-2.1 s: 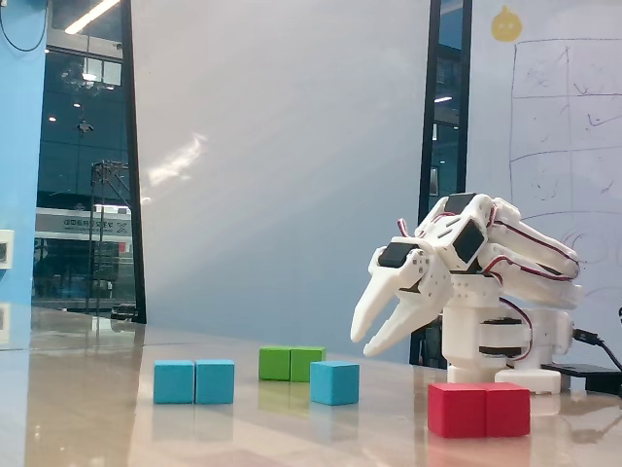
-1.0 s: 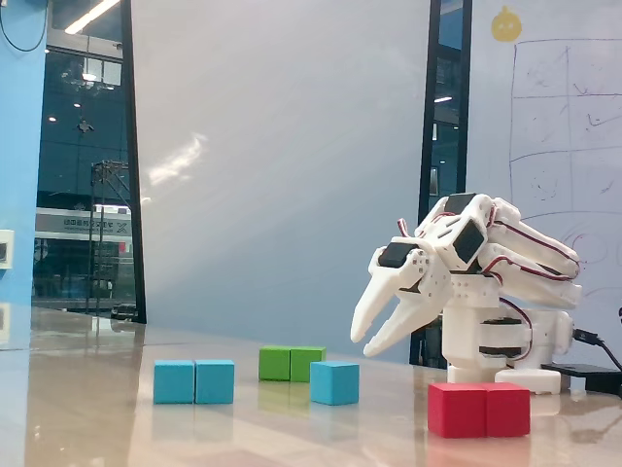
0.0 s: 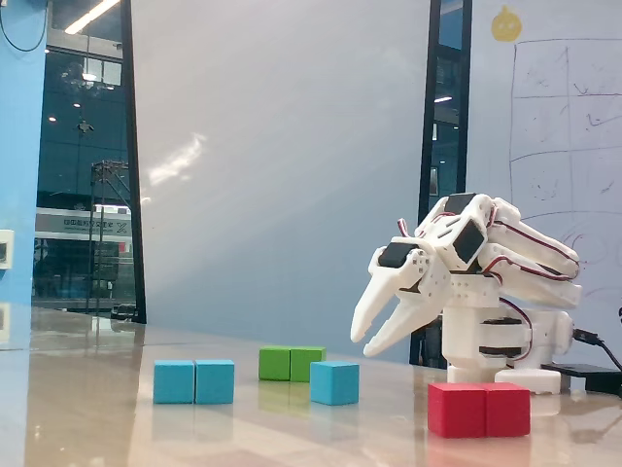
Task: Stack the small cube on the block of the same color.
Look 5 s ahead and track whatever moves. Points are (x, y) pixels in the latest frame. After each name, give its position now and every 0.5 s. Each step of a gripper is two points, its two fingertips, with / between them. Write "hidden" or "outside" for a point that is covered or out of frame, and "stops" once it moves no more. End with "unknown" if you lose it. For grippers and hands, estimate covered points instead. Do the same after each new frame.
gripper: (365, 353)/(358, 344) (365, 353)/(358, 344) (365, 353)/(358, 344) (365, 353)/(358, 344) (365, 353)/(358, 344) (365, 353)/(358, 344) (366, 353)/(358, 343) (365, 332)/(357, 321) (332, 281)/(322, 273) (358, 339)/(347, 337) (363, 349)/(310, 343)

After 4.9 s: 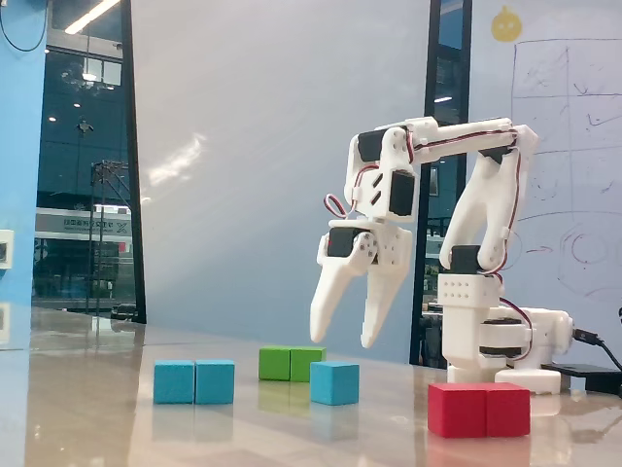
small blue cube: (334, 383) (334, 383) (334, 383) (334, 383) (332, 382) (303, 325) (247, 292) (223, 320) (224, 337) (217, 339) (215, 341)
gripper: (363, 350)/(319, 345) (368, 369)/(320, 371) (350, 385)/(300, 388) (359, 397)/(311, 404) (344, 400)/(316, 402) (313, 357)/(285, 353) (249, 302)/(218, 293) (232, 339)/(200, 335) (238, 357)/(206, 356) (227, 357)/(195, 353) (226, 362)/(194, 359)

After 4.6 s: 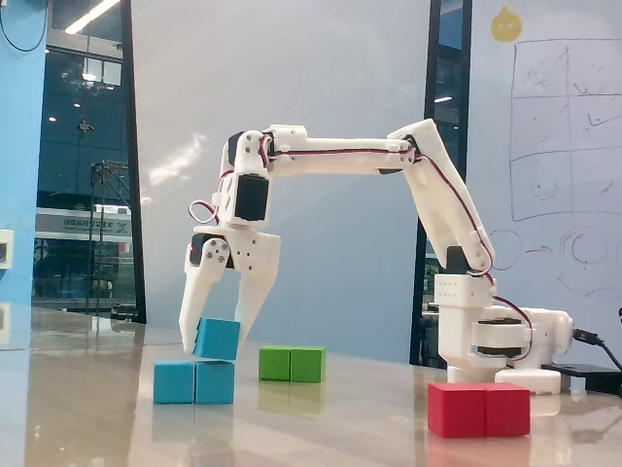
gripper: (227, 357)/(195, 353) (226, 361)/(194, 358) (226, 361)/(171, 355) (222, 352)/(135, 343) (213, 338)/(136, 328) (274, 290)/(266, 288) (363, 288)/(361, 286) (387, 365)/(385, 364) (370, 353)/(369, 351) (375, 354)/(374, 352) (376, 354)/(374, 352)

